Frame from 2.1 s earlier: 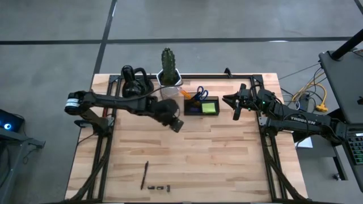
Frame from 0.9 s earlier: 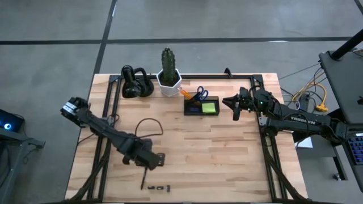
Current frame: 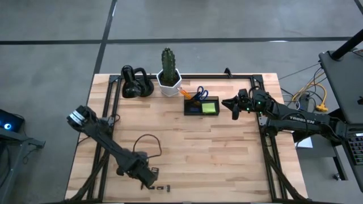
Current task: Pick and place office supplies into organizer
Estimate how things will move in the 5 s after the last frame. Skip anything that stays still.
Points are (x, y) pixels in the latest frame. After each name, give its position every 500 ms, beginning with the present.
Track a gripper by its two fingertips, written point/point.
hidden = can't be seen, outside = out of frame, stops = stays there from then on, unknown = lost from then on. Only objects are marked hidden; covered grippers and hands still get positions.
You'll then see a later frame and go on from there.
black pen: (145, 175) (145, 175) (145, 175) (145, 175) (145, 175) (145, 175) (145, 175) (146, 175) (149, 173) (155, 169) (161, 163)
robot's left gripper: (142, 179)/(145, 179) (140, 176)/(146, 177) (144, 175)/(150, 175) (145, 176)/(151, 176) (145, 176)/(151, 177) (147, 176)/(148, 176) (148, 176)/(148, 176) (150, 176)/(150, 176) (154, 175)/(154, 175) (158, 170)/(158, 170) (164, 162)/(164, 162)

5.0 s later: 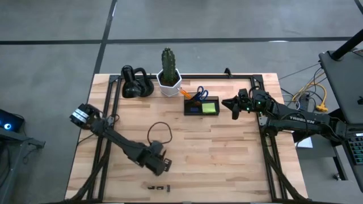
black pen: (161, 163) (175, 151) (189, 130) (191, 105) (192, 91) (193, 90) (192, 91) (192, 93) (191, 95) (192, 96) (195, 96)
robot's left gripper: (164, 162)/(164, 162) (178, 150)/(178, 150) (192, 126)/(192, 127) (194, 98)/(194, 98) (191, 80)/(191, 81) (193, 81)/(193, 81) (192, 84)/(192, 84) (192, 88)/(192, 88) (191, 89)/(191, 90) (192, 91)/(192, 91) (191, 90)/(193, 92)

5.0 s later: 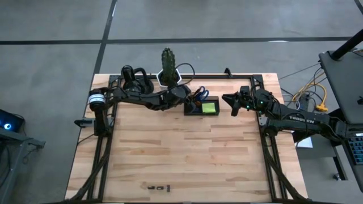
robot's left gripper: (191, 90)/(193, 92) (192, 85)/(195, 88) (192, 98)/(193, 102) (184, 142)/(184, 145) (161, 174)/(161, 177) (151, 187)/(151, 192) (150, 188)/(150, 193) (149, 188)/(150, 192) (150, 188)/(151, 193) (151, 189)/(151, 193) (151, 192)/(151, 192)

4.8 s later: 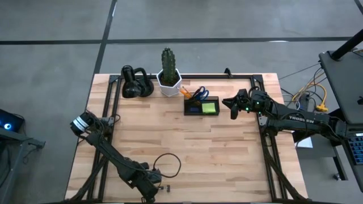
robot's left gripper: (152, 192)/(152, 193) (148, 192)/(148, 192) (147, 181)/(147, 181) (171, 145)/(171, 145) (189, 113)/(189, 113) (192, 106)/(192, 106) (191, 105)/(191, 105) (189, 107)/(189, 107) (189, 108)/(189, 108) stops

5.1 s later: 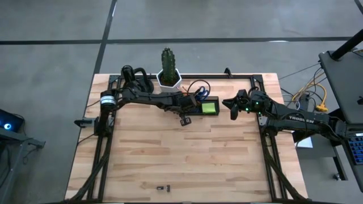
robot's left gripper: (188, 110)/(188, 110) (189, 109)/(189, 110) (188, 108)/(189, 110) (185, 104)/(187, 109) (190, 107)/(191, 112) (191, 119)/(192, 123) (181, 157)/(181, 161) (166, 186)/(166, 191) (160, 194)/(161, 198) (159, 191)/(160, 195) (160, 190)/(160, 194)
robot's right gripper: (222, 102)/(222, 101) (222, 102)/(222, 101) (222, 102)/(222, 101) (222, 103)/(222, 101) (222, 103)/(222, 102) (222, 103)/(222, 102) (222, 104)/(223, 103) (223, 105)/(224, 104) (223, 106)/(224, 105) (224, 108)/(224, 107) (224, 109)/(224, 108)

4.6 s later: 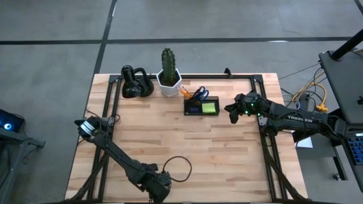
robot's left gripper: (159, 191)/(160, 195) (160, 190)/(160, 194) (160, 190)/(161, 195) (160, 190)/(160, 192) (159, 191)/(159, 191) (153, 186)/(153, 186) (165, 164)/(165, 164) (177, 132)/(177, 132) (187, 108)/(187, 108) (188, 104)/(188, 104) (189, 105)/(189, 105)

